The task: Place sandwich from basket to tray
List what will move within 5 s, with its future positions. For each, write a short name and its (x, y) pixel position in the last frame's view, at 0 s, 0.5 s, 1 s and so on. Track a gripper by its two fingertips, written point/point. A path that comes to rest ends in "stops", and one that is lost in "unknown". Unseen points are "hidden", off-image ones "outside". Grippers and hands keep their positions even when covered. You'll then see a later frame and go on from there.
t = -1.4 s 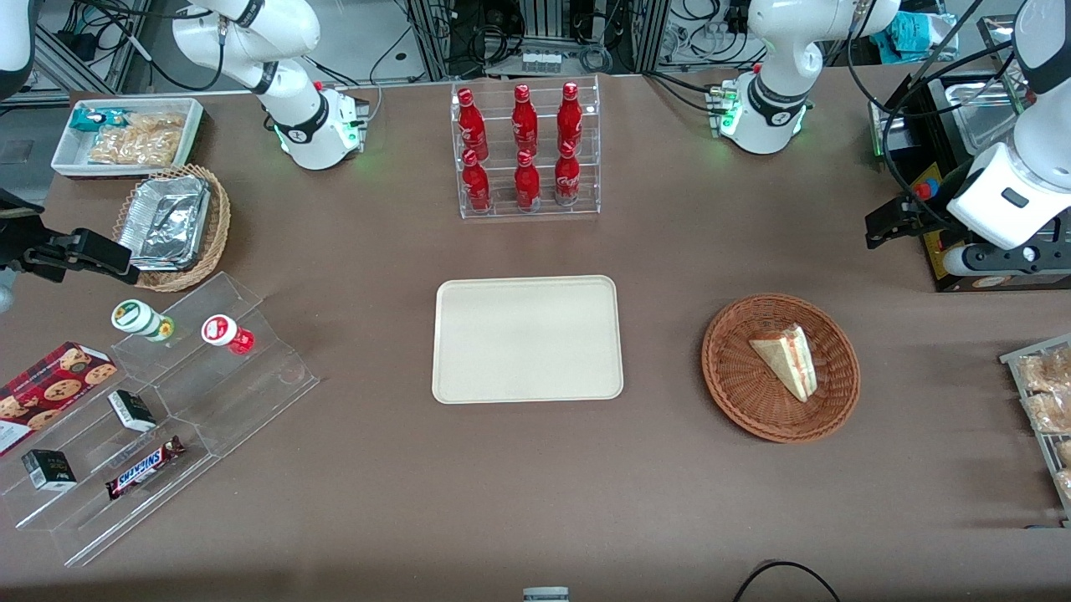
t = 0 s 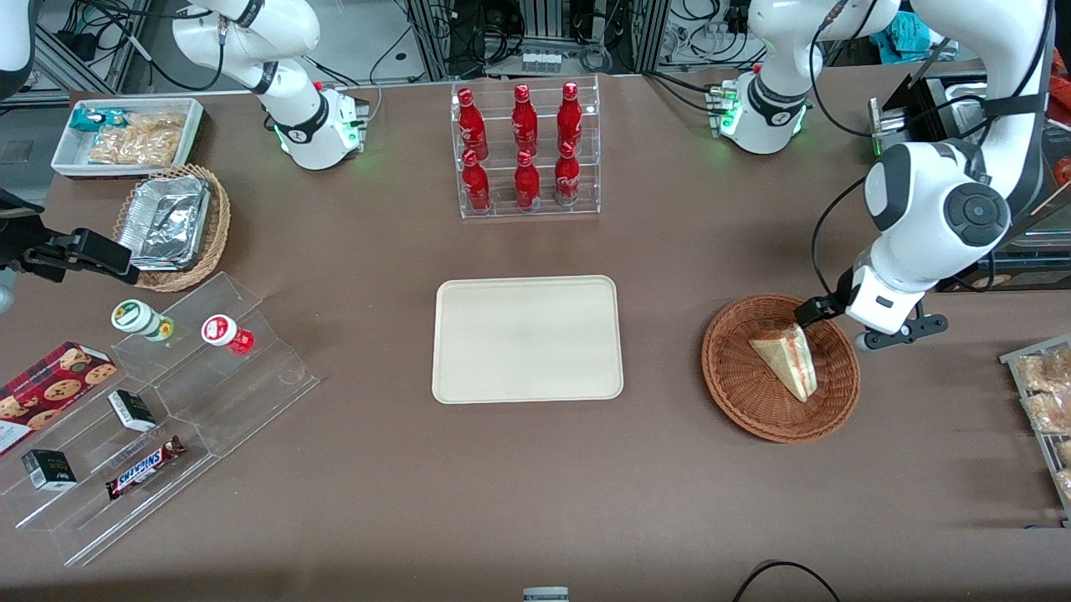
triangular sandwich: (787, 360) (787, 360) (787, 360) (787, 360) (779, 354) (732, 346) (640, 343) (577, 341) (552, 339) (527, 338) (527, 338)
gripper: (803, 324)/(849, 311) (797, 343)/(829, 314) (783, 354)/(810, 323) (772, 356)/(795, 330) (783, 347)/(789, 342) (732, 326)/(739, 324) (632, 322)/(639, 321) (562, 308)/(569, 307) (526, 312)/(532, 311) (515, 316)/(540, 312) (535, 304)/(582, 294)

